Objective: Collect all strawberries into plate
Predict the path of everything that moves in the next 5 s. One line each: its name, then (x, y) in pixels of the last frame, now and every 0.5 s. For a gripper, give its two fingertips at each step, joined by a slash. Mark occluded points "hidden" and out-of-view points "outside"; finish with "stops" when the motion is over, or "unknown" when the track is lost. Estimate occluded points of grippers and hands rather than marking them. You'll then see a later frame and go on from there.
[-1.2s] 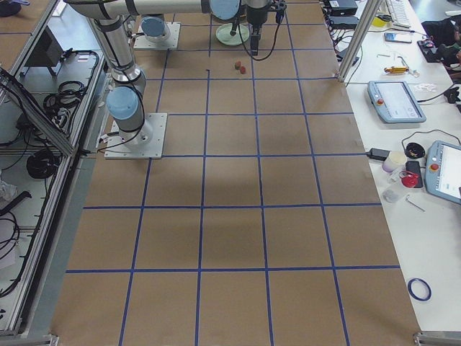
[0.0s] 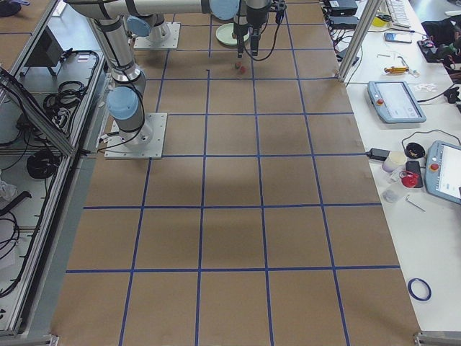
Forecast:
red strawberry: (238, 63) (235, 43) (234, 35) stops
red strawberry: (237, 66) (237, 66) (237, 60) (238, 51) (238, 41) (237, 37) (235, 38) stops
robot's left gripper: (239, 48)/(240, 58) (237, 58)/(238, 67) (238, 62)/(238, 69) (240, 62)/(240, 66) (243, 40)/(243, 44) (232, 34)/(232, 38) (235, 33)/(235, 41) (244, 35)/(245, 45) (247, 48)/(250, 58) (248, 60)/(251, 70) (242, 67)/(244, 74)

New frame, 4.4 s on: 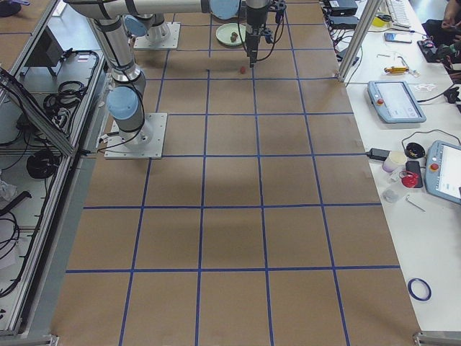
red strawberry: (243, 70) (244, 68) (245, 66) (242, 56) (234, 38) (230, 30) stops
robot's left gripper: (249, 58)/(251, 68) (243, 66)/(245, 74) (242, 69)/(243, 73) (246, 53)/(247, 57) (235, 32)/(235, 36) (229, 21)/(228, 24) (229, 25)/(229, 28) (239, 15)/(237, 23) outside/(252, 1) outside outside

